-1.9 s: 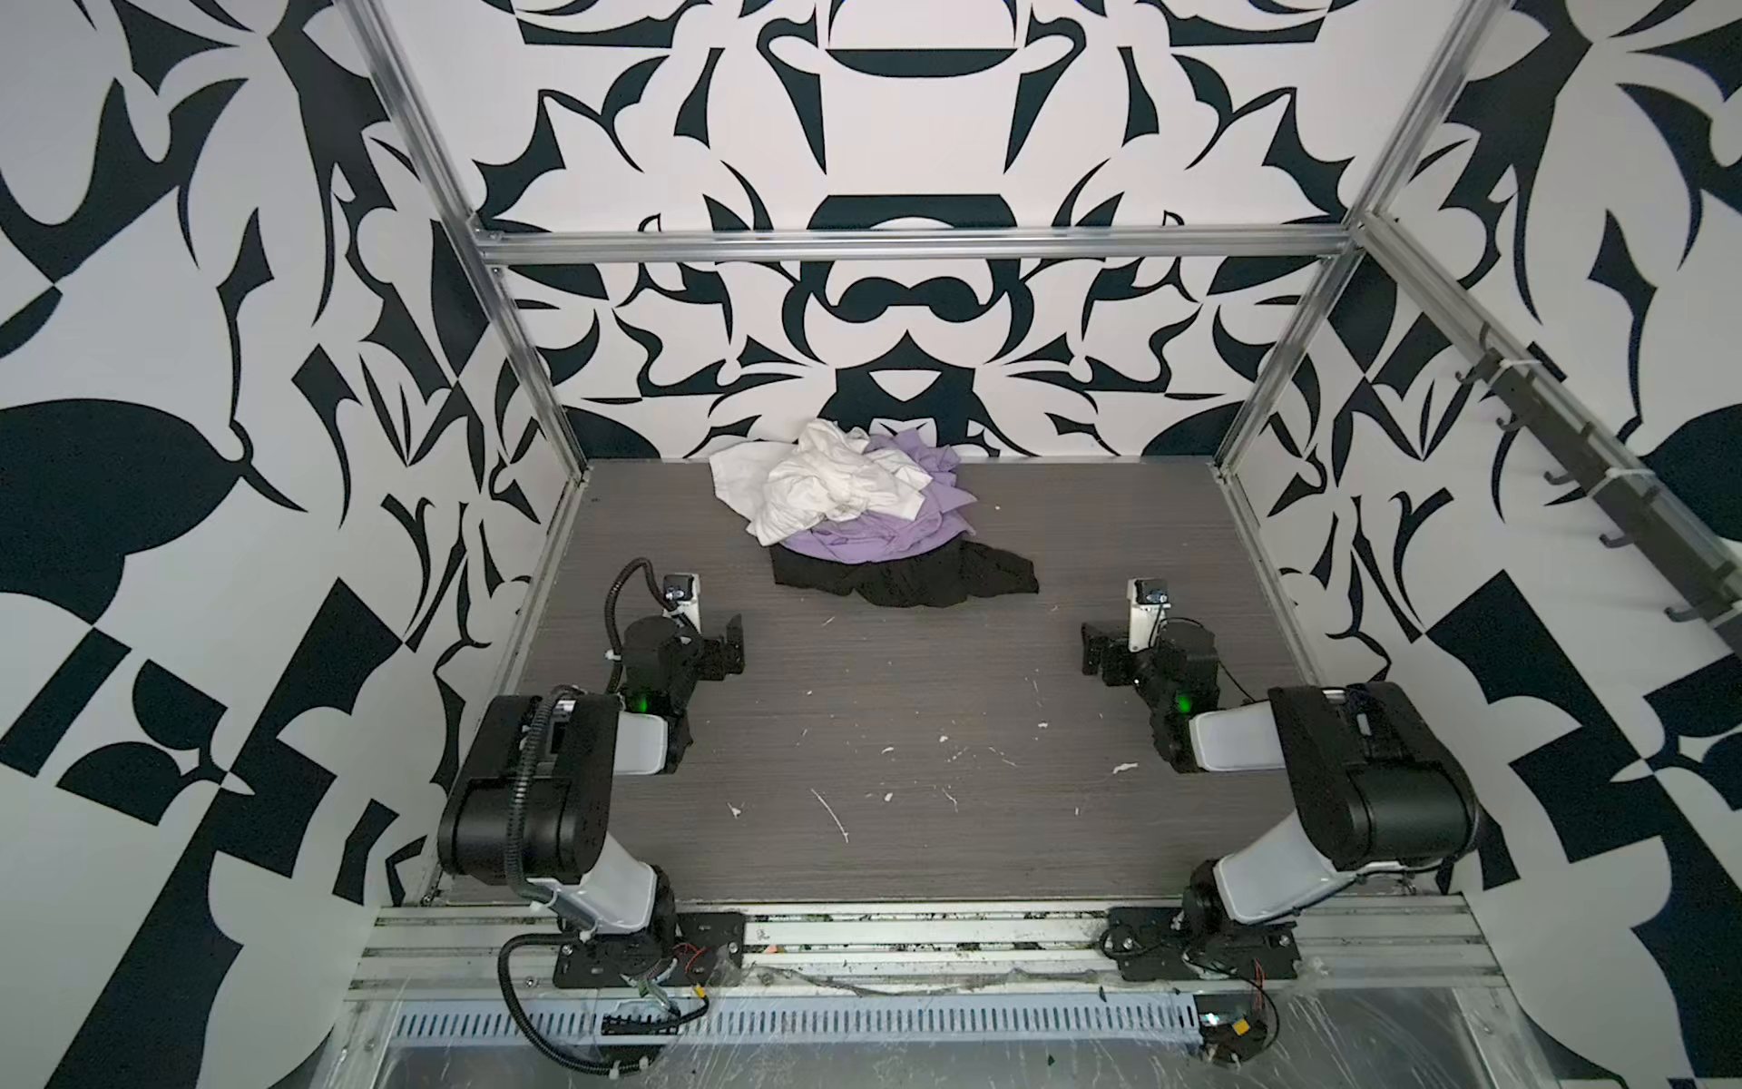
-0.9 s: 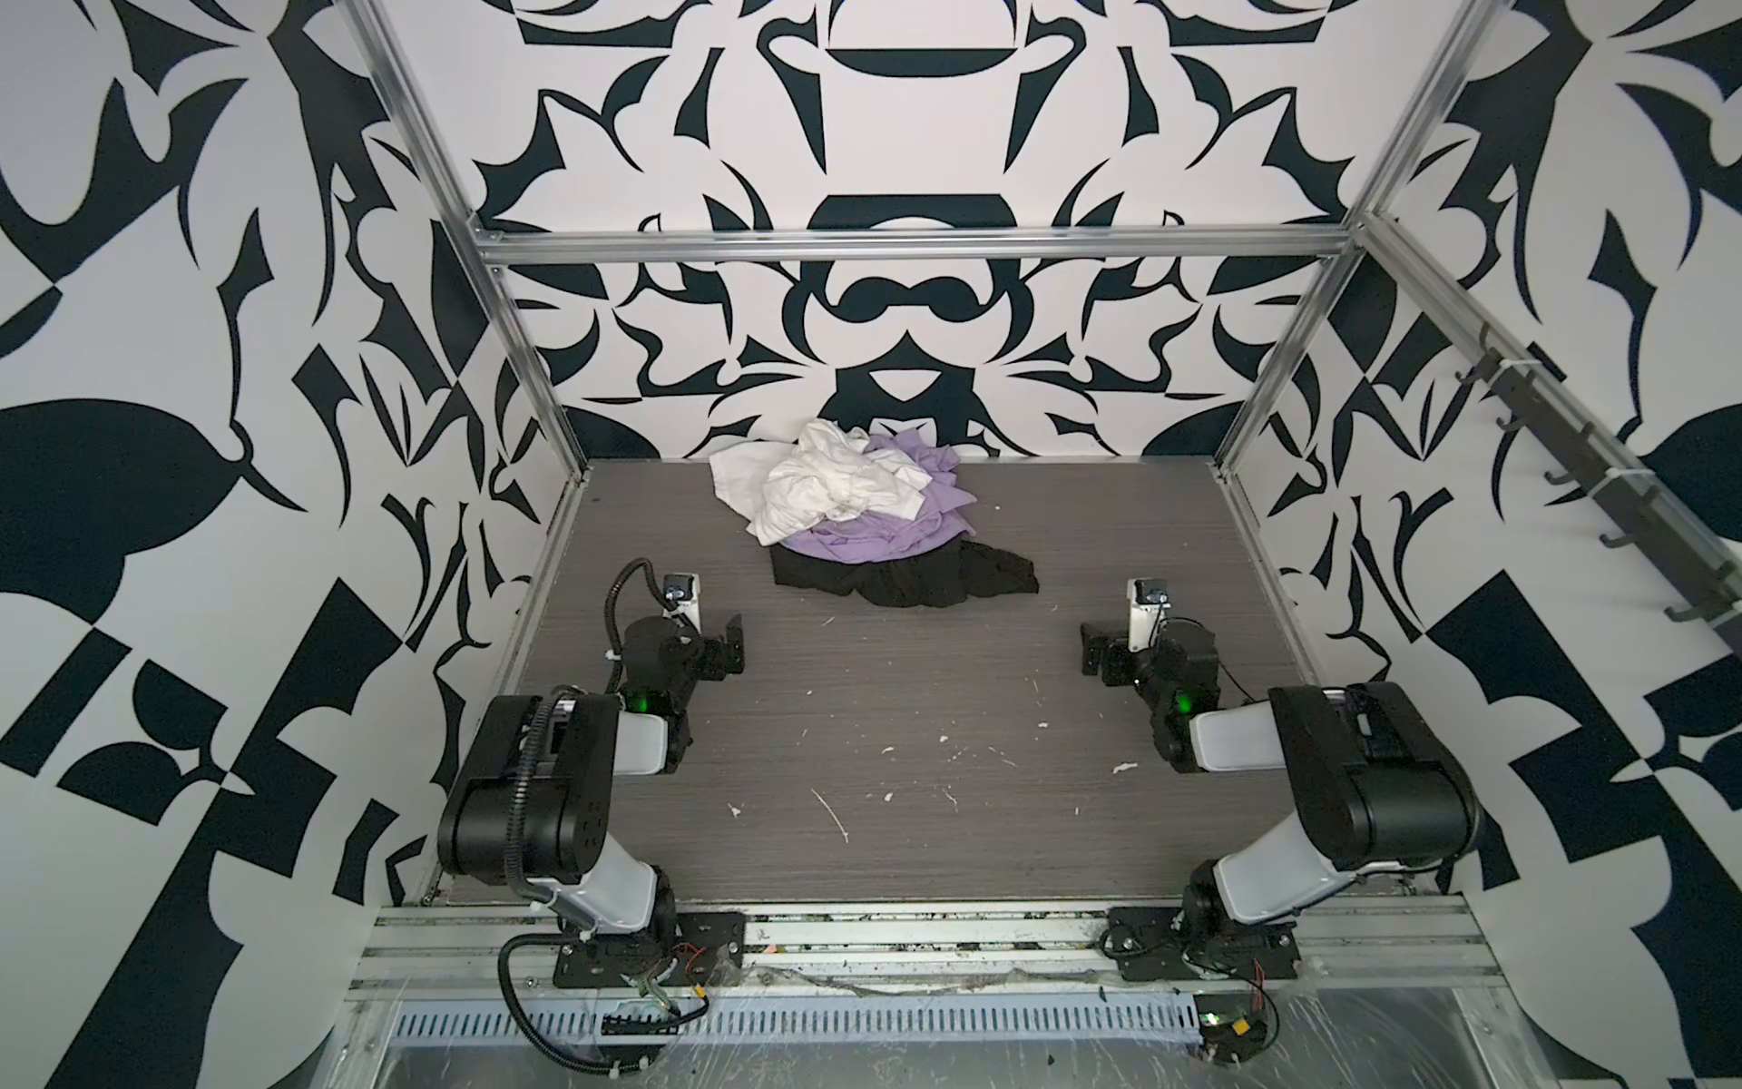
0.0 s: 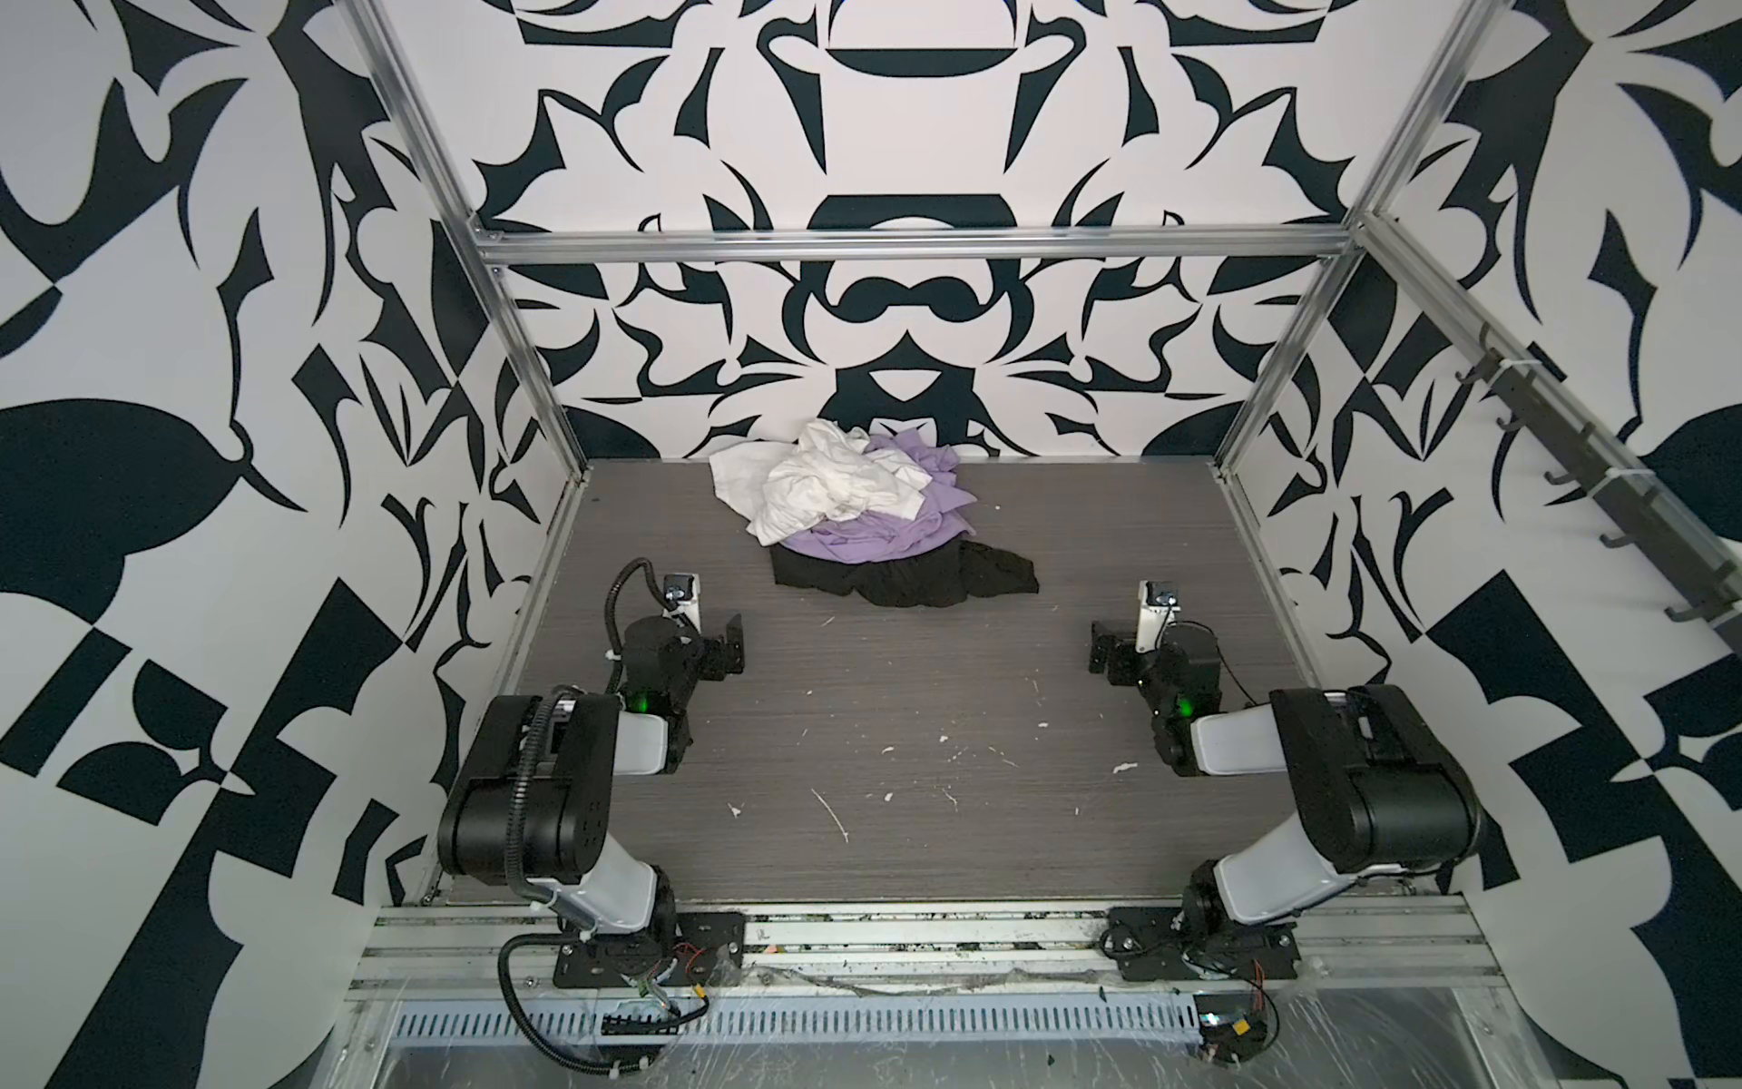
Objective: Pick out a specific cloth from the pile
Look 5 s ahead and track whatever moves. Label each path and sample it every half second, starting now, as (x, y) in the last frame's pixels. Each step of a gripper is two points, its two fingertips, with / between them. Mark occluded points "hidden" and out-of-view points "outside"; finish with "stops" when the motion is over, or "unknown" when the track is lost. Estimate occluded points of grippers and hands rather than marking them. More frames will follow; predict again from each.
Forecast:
robot's left gripper: (672, 616)/(737, 618) (672, 616)/(737, 618) (672, 616)/(737, 618) (673, 617)/(738, 619) (656, 581)/(725, 577) (701, 555)/(761, 538) (754, 567)/(804, 546) (778, 567)/(821, 544) stops
robot's right gripper: (1097, 626)/(1163, 628) (1104, 625)/(1170, 629) (1105, 624)/(1171, 629) (1106, 625)/(1173, 629) (1105, 566)/(1172, 577) (1063, 548)/(1103, 567) (998, 518)/(1016, 533) (991, 507)/(1003, 522) (961, 495)/(974, 508) (949, 506)/(965, 521) (931, 493)/(949, 510)

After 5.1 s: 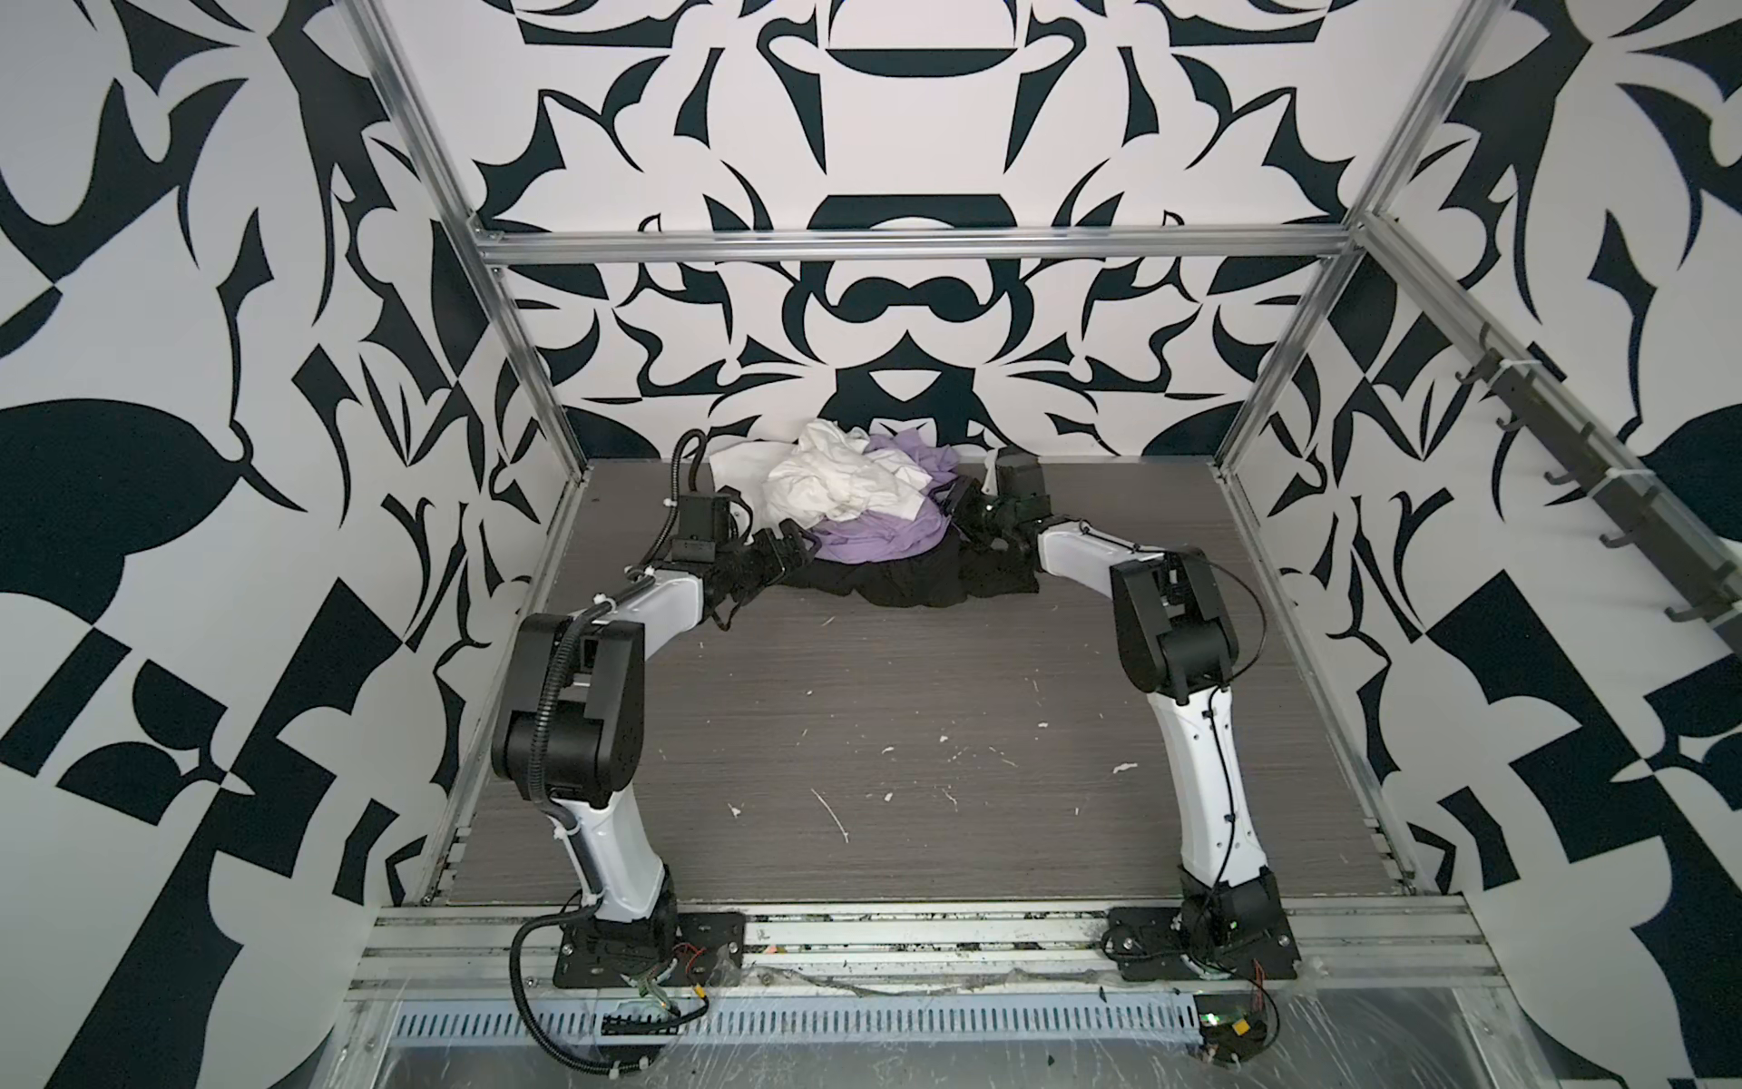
robot's right gripper: (929, 492)/(947, 509) (925, 505)/(934, 513) (927, 506)/(931, 509) (927, 502)/(931, 506) (924, 487)/(928, 490) (923, 486)/(926, 489) (917, 480)/(920, 482) (908, 469)/(909, 470) (907, 455)/(909, 456) stops

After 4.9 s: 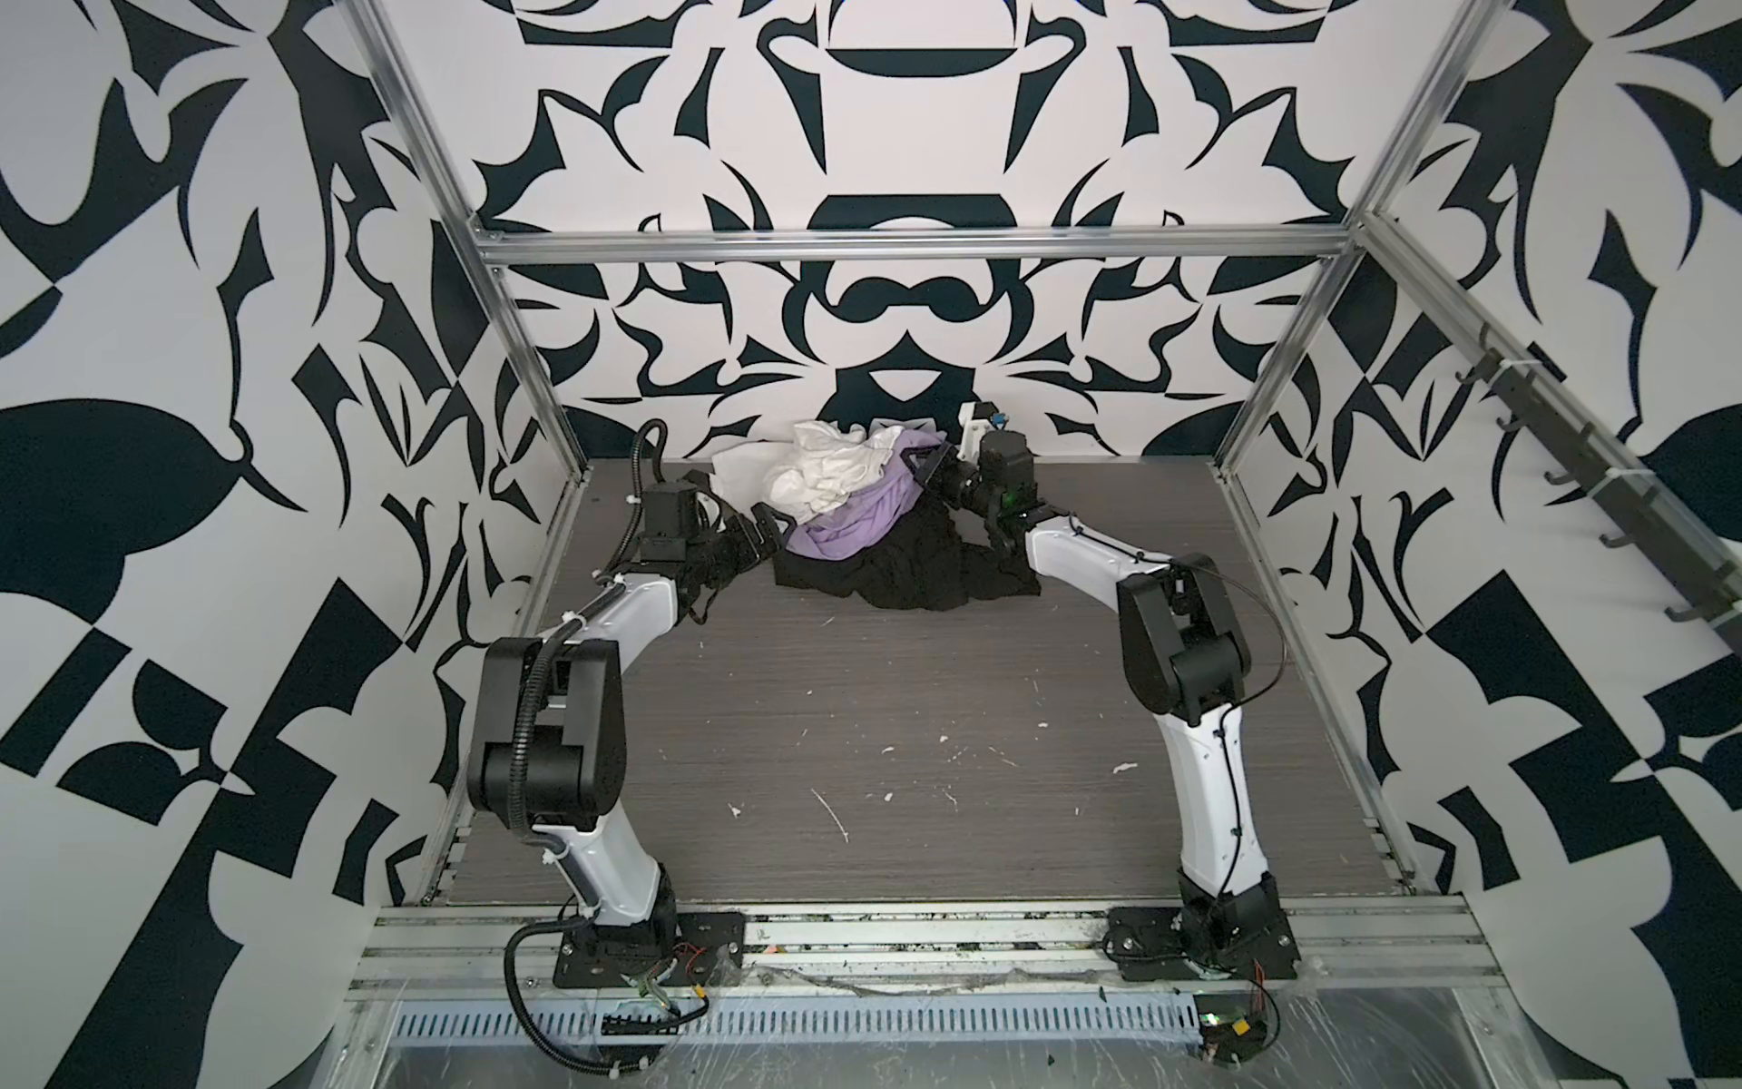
purple cloth: (863, 490) (863, 485) (865, 478) (873, 466) (894, 442) (908, 445) stops
robot's left gripper: (752, 552)/(794, 523) (761, 533)/(800, 503) (769, 530)/(806, 499) (771, 536)/(807, 506) (772, 539)/(808, 508) (778, 539)/(814, 510) (818, 516)/(868, 520) (868, 477)/(919, 507) (874, 449)/(919, 471) (894, 450)/(912, 459) (902, 454)/(905, 455)
robot's right gripper: (903, 451)/(905, 452) (896, 432)/(898, 433) (892, 425)/(894, 426) (892, 413)/(893, 414) (902, 365)/(902, 365) (907, 367)/(908, 367) stops

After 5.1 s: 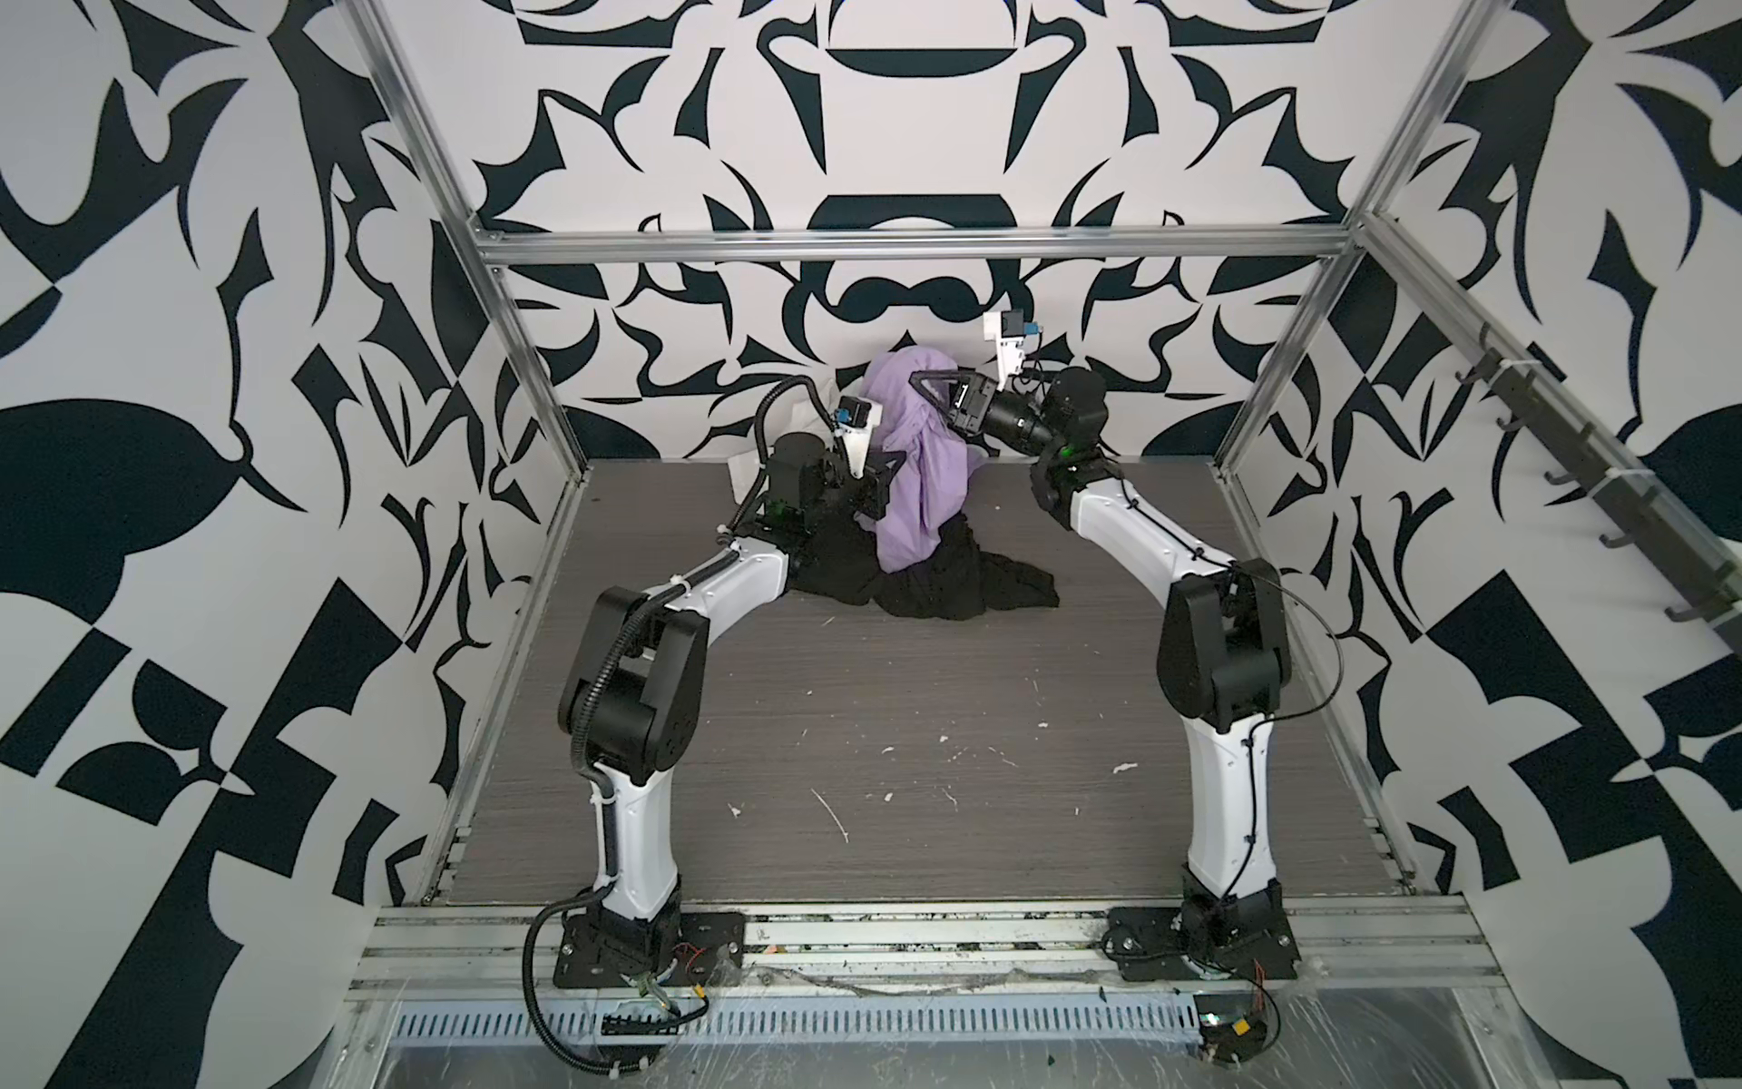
purple cloth: (917, 449) (919, 437) (925, 425) (936, 417) (941, 419) (958, 433) (972, 450) (992, 507) (1003, 608) (955, 683) (932, 726)
robot's left gripper: (903, 454)/(905, 455) (911, 438)/(914, 439) (926, 420)/(929, 422) (943, 402)/(946, 404) (951, 390)/(954, 392) (973, 385)/(976, 387) (996, 388)/(1000, 392) (1024, 461)/(1027, 465) (1068, 593)/(1071, 599) (1011, 658)/(1014, 662) (933, 698)/(936, 701)
robot's right gripper: (909, 377)/(909, 377) (913, 365)/(914, 365) (920, 350)/(921, 349) (931, 333)/(932, 332) (935, 335)/(935, 334) (939, 337)/(940, 335) (946, 354)/(947, 352) (975, 435)/(976, 431) (988, 583)/(988, 578) (939, 641)/(940, 637) (863, 680)/(865, 677)

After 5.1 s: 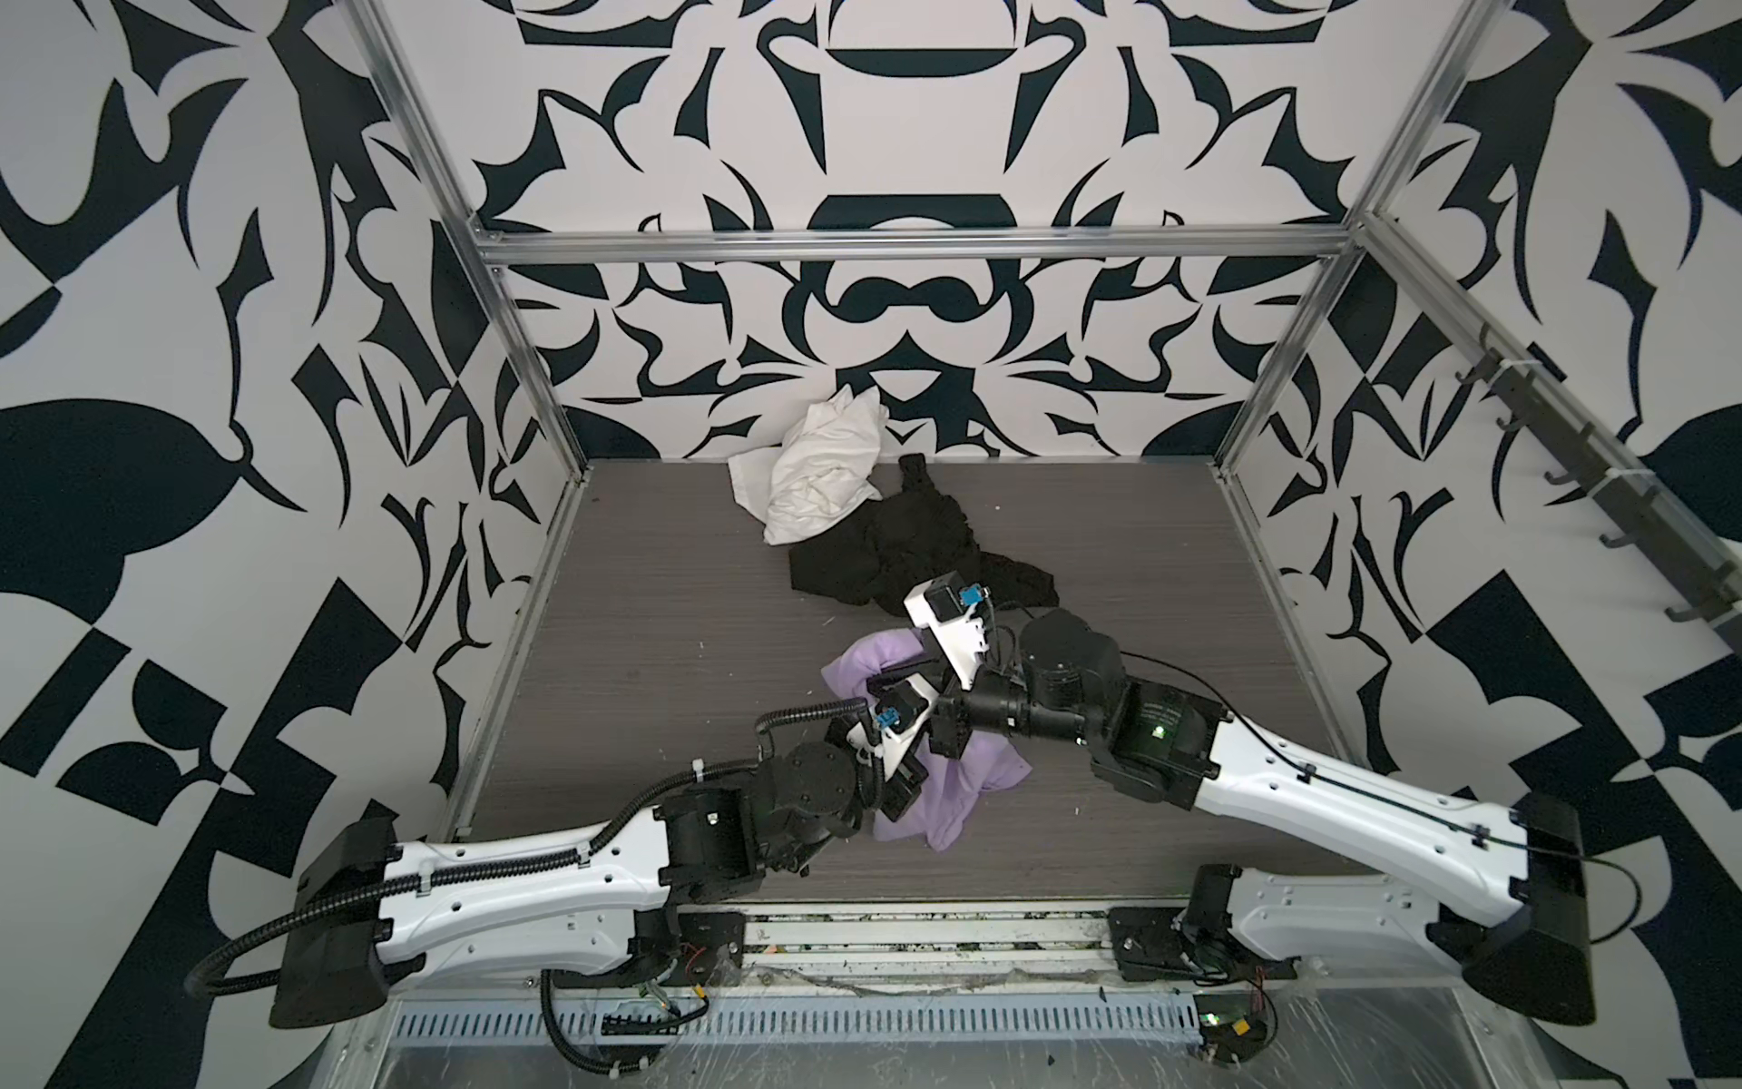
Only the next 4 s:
purple cloth: (928, 735) (939, 760) (945, 760) (945, 766) stops
robot's left gripper: (933, 706)/(936, 709) (947, 739)/(950, 742) (956, 753)/(958, 755) (955, 770)/(957, 773) (923, 753)/(972, 798) (864, 704)/(934, 749) (670, 653)/(744, 652) (666, 627)/(733, 628) (664, 619)/(730, 618)
robot's right gripper: (867, 687)/(869, 684) (911, 716)/(912, 714) (954, 726)/(956, 724) (969, 744)/(971, 743) (994, 755)/(999, 753) (1007, 734)/(1037, 723) (1071, 682)/(1131, 662) (1094, 645)/(1164, 640) (1101, 622)/(1171, 624)

